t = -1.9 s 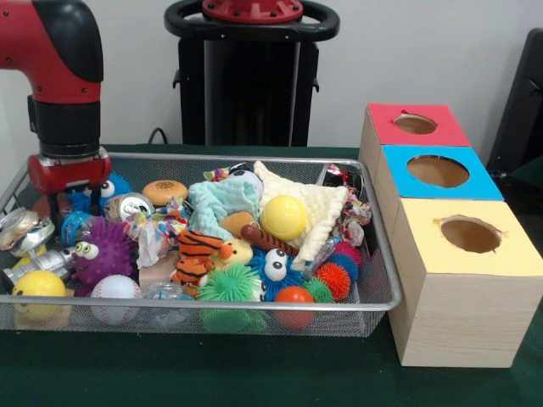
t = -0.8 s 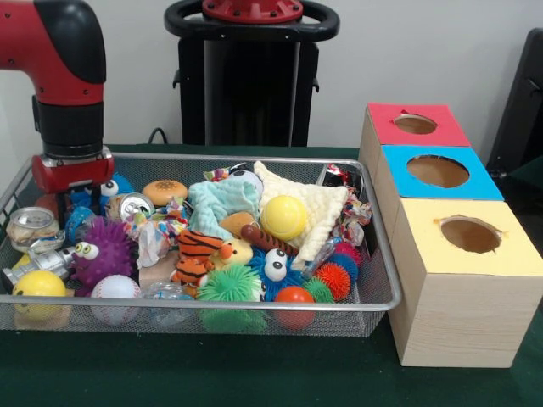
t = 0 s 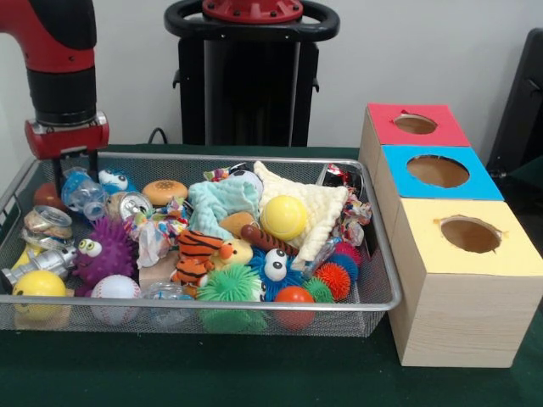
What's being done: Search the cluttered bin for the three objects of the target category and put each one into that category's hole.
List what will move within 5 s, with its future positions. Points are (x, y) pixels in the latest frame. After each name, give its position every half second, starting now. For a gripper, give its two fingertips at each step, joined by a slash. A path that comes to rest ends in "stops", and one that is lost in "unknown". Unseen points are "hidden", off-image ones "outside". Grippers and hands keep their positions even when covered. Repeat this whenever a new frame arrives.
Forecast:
crushed plastic bottle with blue label: (84, 194) (77, 173) (86, 152) (115, 133) (169, 104) (224, 72) (264, 54) (297, 55) (325, 70) (347, 91) (358, 100)
gripper: (91, 198)/(72, 202) (83, 175)/(64, 179) (86, 155)/(67, 158) (116, 132)/(98, 136) (173, 104)/(156, 109) (224, 70)/(208, 75) (264, 49)/(247, 52) (298, 49)/(281, 52) (326, 62)/(308, 64) (349, 85)/(332, 87) (365, 93)/(349, 95)

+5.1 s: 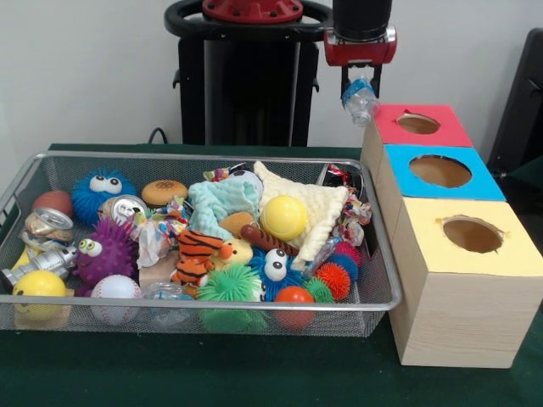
crushed plastic bottle with blue label: (360, 101) (358, 105) (359, 108) (358, 109) (358, 107) (358, 98) (361, 87) (365, 75) (372, 73) (382, 79) (390, 91)
gripper: (366, 95)/(349, 96) (364, 101)/(347, 101) (366, 107)/(350, 106) (365, 107)/(349, 106) (364, 106)/(348, 104) (365, 98)/(349, 97) (368, 86)/(352, 85) (372, 73)/(355, 72) (375, 67)/(358, 67) (390, 78)/(372, 77) (396, 87)/(377, 87)

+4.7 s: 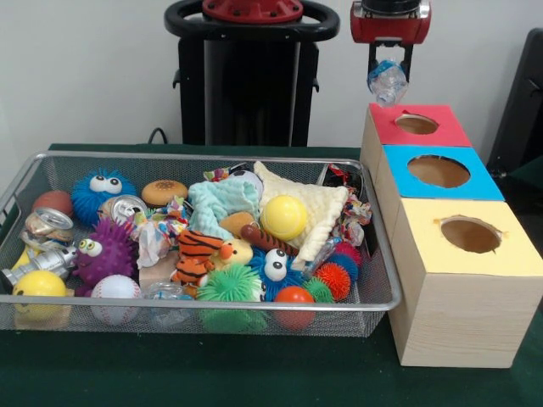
crushed plastic bottle with blue label: (388, 82) (392, 97) (397, 112) (407, 129) (415, 136) (420, 139) (419, 141) stops
gripper: (393, 82)/(375, 82) (397, 93)/(378, 93) (401, 111)/(382, 111) (410, 127)/(390, 126) (419, 135)/(400, 133) (423, 138)/(404, 136) stops

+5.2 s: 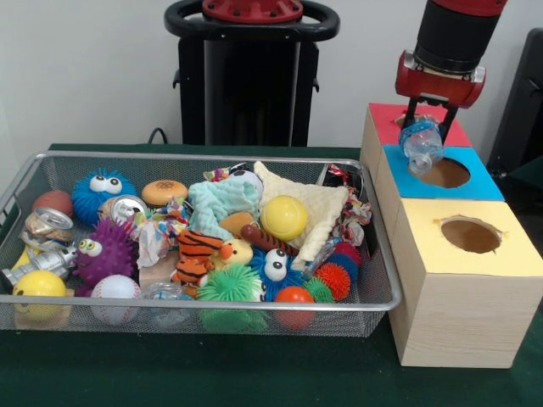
crushed plastic bottle with blue label: (422, 144) (429, 137) (435, 135) (434, 136) (436, 147) (444, 142) (447, 143) (446, 143) (441, 142) (430, 151) (434, 159)
gripper: (425, 141)/(405, 137) (432, 136)/(413, 132) (438, 133)/(418, 129) (438, 133)/(418, 130) (445, 132)/(415, 127) (453, 131)/(424, 126) (454, 134)/(425, 128) (454, 134)/(424, 129) (449, 127)/(420, 122) (443, 122)/(413, 116) (447, 133)/(415, 127)

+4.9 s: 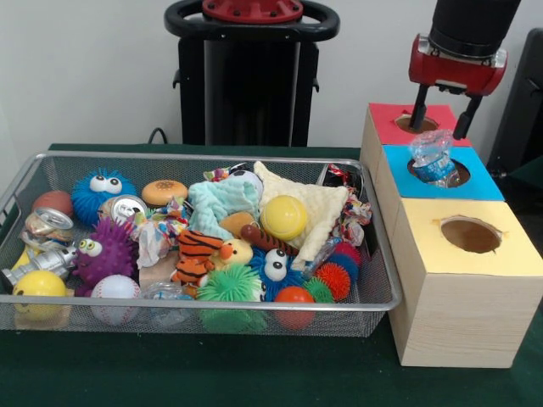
gripper: (446, 131)/(415, 125) (452, 142)/(420, 136) (453, 146)/(421, 140) (455, 116)/(421, 111) (425, 76)/(388, 70) (359, 78)/(325, 71) (338, 90)/(306, 83) (328, 100)/(297, 93) (300, 121)/(269, 115) (254, 132)/(224, 126) (213, 148)/(185, 142)

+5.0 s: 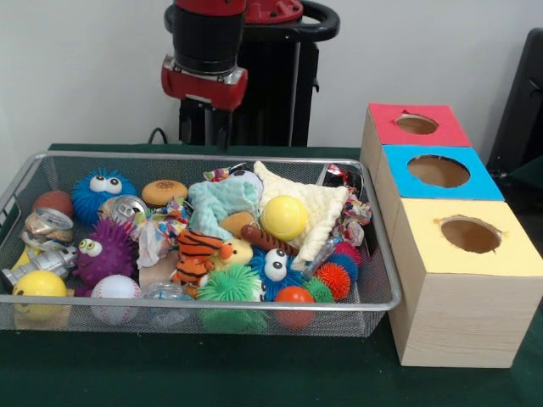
gripper: (211, 151)/(183, 145) (215, 180)/(186, 176) (222, 192)/(193, 191) (220, 197)/(191, 197) (214, 201)/(184, 201) (216, 203)/(185, 203) (224, 206)/(193, 207) (233, 210)/(201, 211) (232, 213)/(200, 214) (231, 215)/(199, 216) (219, 218)/(189, 220)

